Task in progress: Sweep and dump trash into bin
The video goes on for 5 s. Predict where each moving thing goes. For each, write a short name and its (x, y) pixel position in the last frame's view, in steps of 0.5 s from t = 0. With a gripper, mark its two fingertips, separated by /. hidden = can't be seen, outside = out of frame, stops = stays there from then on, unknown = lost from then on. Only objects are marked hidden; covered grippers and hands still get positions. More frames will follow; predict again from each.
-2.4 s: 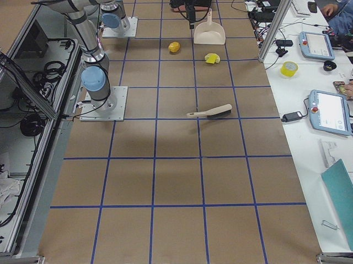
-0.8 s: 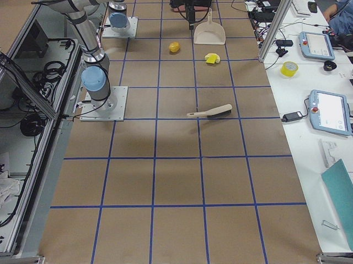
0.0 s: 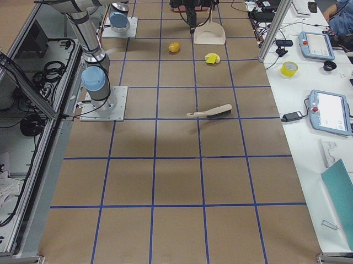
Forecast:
beige hand brush with black bristles: (212, 112) (212, 112) (212, 112) (212, 111) (211, 110) (210, 108) (211, 99) (211, 87) (212, 75) (211, 62) (210, 49)
robot's left gripper: (213, 12)/(202, 12) (215, 13)/(204, 14) (215, 16)/(204, 17) (211, 19)/(207, 19) stops
robot's right gripper: (189, 23)/(192, 33) (199, 54)/(205, 65) (198, 92)/(209, 102) (190, 106)/(200, 115) (189, 112)/(197, 120) (192, 116)/(195, 119) (195, 109)/(197, 113) (196, 86)/(198, 89) (192, 72)/(193, 75) (191, 61)/(191, 63) (192, 44)/(192, 47)

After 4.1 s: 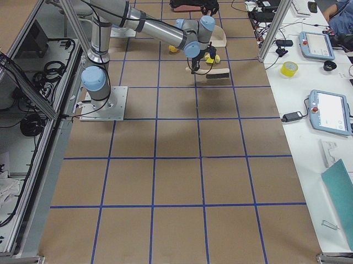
beige hand brush with black bristles: (212, 73) (211, 60) (210, 47) (209, 35) (196, 40) (183, 48) (171, 53) (160, 56) (166, 50) (177, 40) (184, 34)
beige dustpan: (211, 35) (211, 35) (210, 35) (210, 35) (204, 32) (198, 30) (191, 29) (184, 30) stops
yellow sponge piece: (211, 59) hidden hidden hidden hidden hidden (189, 27) (182, 29) (181, 30) (182, 29) (185, 28)
pale yellow curved peel: (213, 57) hidden hidden hidden hidden hidden (193, 29) (186, 30) (185, 31) (186, 30) (187, 28)
robot's left gripper: (210, 21)/(206, 21) (210, 21)/(206, 21) (210, 21)/(206, 21) (210, 21)/(206, 21) (210, 19)/(206, 19) (203, 16)/(199, 16) (194, 12)/(190, 12) (186, 16)/(182, 16) stops
robot's right gripper: (192, 71)/(192, 74) (191, 59)/(191, 62) (192, 42)/(192, 45) (190, 33)/(191, 36) (189, 32)/(189, 35) (169, 39)/(168, 42) (151, 46)/(149, 48) (144, 46)/(142, 48) (148, 44)/(146, 46) (161, 35)/(161, 38) (167, 29)/(167, 31)

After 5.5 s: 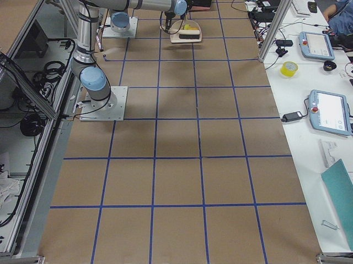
beige hand brush with black bristles: (185, 34) (204, 55) (218, 79) (222, 106) (221, 110) (220, 112) stops
beige dustpan: (186, 30) (191, 16) (195, 7) hidden hidden hidden hidden hidden hidden (213, 3) (213, 10)
yellow sponge piece: (186, 28) (192, 15) (196, 7) hidden hidden hidden hidden hidden hidden hidden hidden
pale yellow curved peel: (189, 28) (196, 15) (201, 7) hidden hidden hidden hidden hidden hidden hidden hidden
orange-yellow lump: (193, 31) (199, 18) (202, 9) hidden hidden hidden hidden hidden hidden hidden hidden
robot's left gripper: (186, 17)/(182, 17) (189, 13)/(185, 13) outside outside outside outside outside outside outside outside (214, 6)/(210, 6)
robot's right gripper: (167, 30)/(167, 33) (186, 41)/(185, 44) (198, 76)/(198, 79) (200, 104)/(200, 108) (198, 108)/(199, 112) (197, 110)/(197, 113) (204, 102)/(205, 113) (205, 77)/(208, 89) (198, 50)/(199, 63) (195, 38)/(195, 50) (194, 36)/(194, 48)

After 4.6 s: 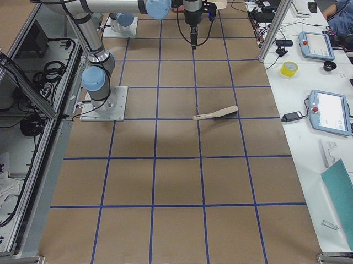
beige dustpan: (213, 3) (213, 12) (212, 21) (212, 31) stops
robot's left gripper: outside (215, 10)/(211, 10) (214, 16)/(210, 16) (213, 17)/(209, 17) (216, 15)/(207, 16) (215, 1)/(204, 3) outside outside outside outside outside

